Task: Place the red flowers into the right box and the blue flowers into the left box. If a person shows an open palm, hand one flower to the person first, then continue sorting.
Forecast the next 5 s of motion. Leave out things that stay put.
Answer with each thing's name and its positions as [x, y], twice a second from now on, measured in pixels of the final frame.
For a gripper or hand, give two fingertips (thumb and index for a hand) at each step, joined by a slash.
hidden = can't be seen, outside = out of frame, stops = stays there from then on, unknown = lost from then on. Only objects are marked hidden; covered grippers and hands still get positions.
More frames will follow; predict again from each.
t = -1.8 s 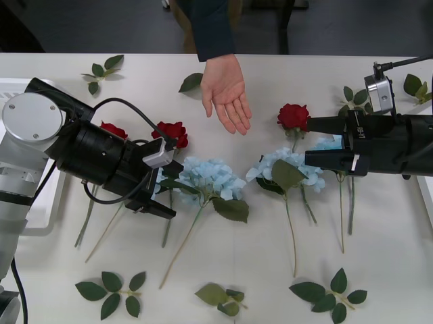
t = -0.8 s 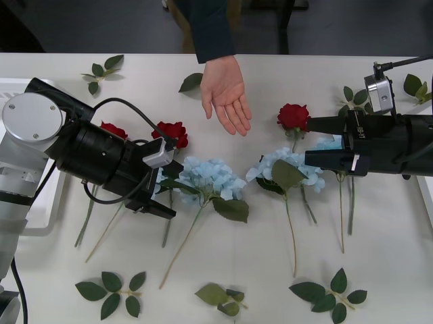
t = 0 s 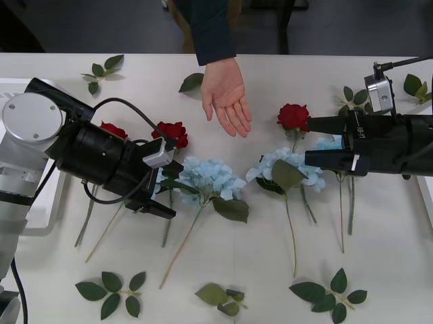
red rose: [354, 164] [354, 164] [354, 164] [354, 164] [354, 164] [353, 164] [353, 165] [355, 159] [361, 143] [404, 85] [373, 58]
blue hydrangea: [343, 171] [343, 171] [343, 171] [343, 171] [343, 171] [341, 174] [337, 180] [337, 178] [337, 172] [351, 169] [352, 169]
hand on the left: [210, 120]/[234, 136] [209, 119]/[233, 135] [210, 120]/[235, 136] [211, 121]/[235, 137] [211, 123]/[235, 138] [209, 124]/[232, 140] [209, 124]/[232, 140] [209, 124]/[232, 139] [208, 124]/[230, 140] [205, 124]/[228, 140] [204, 123]/[225, 140]
robot's right gripper: [305, 154]/[306, 124] [316, 149]/[316, 124] [395, 141]/[408, 125] [418, 159]/outside [383, 128]/[414, 133] [351, 140]/[381, 143] [339, 148]/[368, 147] [353, 148]/[354, 148] [356, 131]/[357, 131] [405, 73]/[405, 73] [376, 26]/[376, 26]

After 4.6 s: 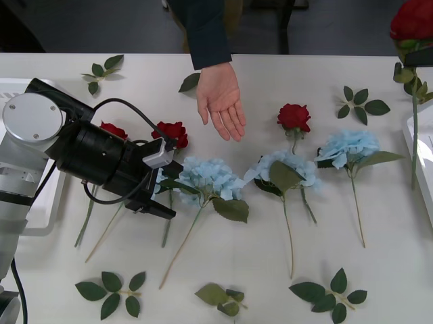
red rose: [413, 74] [363, 54] [307, 48] [278, 45] [268, 43] [263, 40] hidden hidden hidden hidden hidden
blue hydrangea: [354, 169] [351, 169] [351, 169] [351, 169] [351, 169] [351, 169] [351, 169] [351, 169] [351, 169] [351, 169] [357, 147]
hand on the left: [205, 124]/[227, 140] [204, 123]/[225, 140] [255, 94]/[259, 113] [275, 76]/[276, 93] [274, 64]/[280, 77] [271, 56]/[279, 71] outside outside outside outside outside
robot's left gripper: [174, 213]/[181, 173] [174, 213]/[181, 173] [174, 213]/[181, 173] [174, 213]/[181, 173] [174, 213]/[181, 173] [174, 213]/[181, 173] [174, 213]/[181, 173] [174, 213]/[181, 173] [175, 220]/[180, 183] [117, 174]/[108, 149] [43, 167]/[13, 156]
robot's right gripper: [407, 62]/[407, 62] [364, 27]/[365, 27] [301, 30]/[301, 30] [264, 5]/[264, 5] [260, 6]/[263, 5] [246, 20]/[288, 1] [317, 77]/[359, 56] [364, 151]/[399, 147] [371, 191]/[404, 192] [341, 179]/[372, 180] [346, 184]/[366, 184]

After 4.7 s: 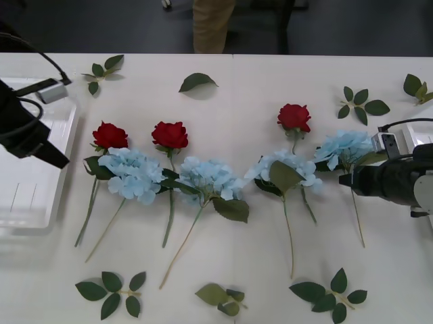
red rose: [100, 171] [100, 171] [100, 171] [100, 171] [101, 171] [99, 171] [88, 163] [82, 138] [108, 65] [190, 61] [247, 79]
blue hydrangea: [351, 169] [361, 132] [371, 95] [380, 58] [326, 55] [298, 56] [295, 57] [304, 62] [344, 93] [400, 133] [355, 158]
robot's left gripper: [69, 164]/[51, 146] [58, 169]/[23, 172] [101, 185]/[67, 185] [119, 188]/[86, 186] [116, 185]/[83, 184] [102, 182]/[92, 182] [99, 181]/[99, 181] [64, 153]/[64, 153] [110, 95]/[110, 95] [198, 89]/[198, 89] [249, 109]/[249, 108]
robot's right gripper: [342, 179]/[374, 180] [349, 184]/[357, 183] [346, 165]/[346, 165] [367, 81]/[367, 82] [313, 66]/[313, 66] [269, 77]/[269, 77] [270, 76]/[270, 76] [270, 75]/[270, 75] [332, 116]/[332, 117] [398, 152]/[398, 152] [357, 174]/[357, 174]

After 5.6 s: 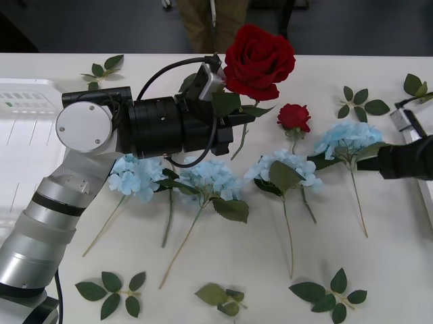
red rose: [254, 83] [254, 83] [254, 83] [254, 84] [254, 84] [254, 84] [261, 83] [266, 84] [317, 79] [380, 72] [430, 67]
robot's left gripper: [254, 112]/[254, 111] [254, 112]/[254, 112] [254, 112]/[254, 112] [254, 112]/[254, 112] [253, 113]/[253, 112] [253, 113]/[253, 112] [260, 109]/[260, 109] [263, 107]/[263, 106] [271, 119]/[258, 93] [227, 142]/[215, 103] [111, 179]/[99, 156]
robot's right gripper: [358, 167]/[372, 167] [363, 113]/[368, 109] [321, 155]/[323, 149] [273, 151]/[275, 147] [246, 144]/[253, 140] [243, 151]/[249, 145] [224, 135]/[232, 132] [226, 135]/[226, 135] [228, 133]/[228, 132] [278, 130]/[279, 130] [432, 115]/outside

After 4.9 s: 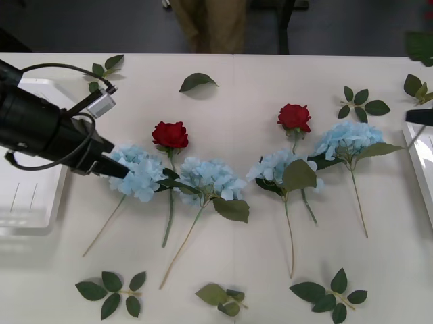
red rose: [430, 67] hidden hidden hidden [400, 49] [364, 41] [329, 32] [308, 27] hidden hidden hidden
robot's left gripper: [131, 169]/[119, 148] [68, 190]/[42, 171] [99, 193]/[66, 176] [102, 193]/[69, 175] stops
robot's right gripper: [397, 115]/[398, 115] outside outside outside [385, 99]/[386, 99] [345, 74]/[346, 74] [302, 53]/[304, 53] [290, 45]/[292, 45] [280, 44]/[304, 44] [276, 52]/[317, 51] [335, 100]/[376, 94]

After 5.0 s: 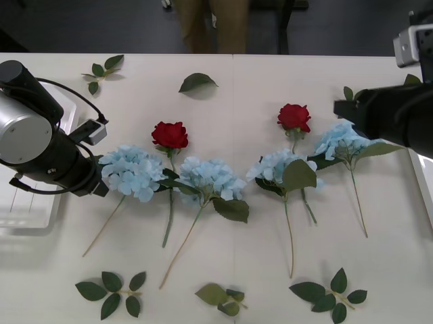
blue hydrangea: [352, 161] [352, 161] [350, 160] [348, 158] [346, 156] [320, 104] [300, 54] [265, 61] stops
blue hydrangea: [126, 184] [126, 184] [126, 184] [126, 184] [126, 184] [126, 184] [125, 184] [124, 184] [84, 163] [22, 97] [3, 88]
robot's left gripper: [103, 191]/[70, 173] [108, 190]/[75, 171] [124, 208]/[94, 186] [127, 215]/[97, 193] [138, 210]/[109, 191] [142, 206]/[112, 187] [131, 216]/[104, 198] [119, 209]/[116, 208] [77, 199]/[77, 199] outside outside
robot's right gripper: [335, 100]/[376, 94] [371, 161]/[405, 156] [344, 175]/[373, 174] [347, 176]/[362, 175] [352, 175]/[352, 175] [318, 128]/[318, 128] [285, 83]/[285, 83] [250, 90]/[250, 90] [246, 91]/[246, 91] [246, 89]/[246, 89] [246, 85]/[246, 85]

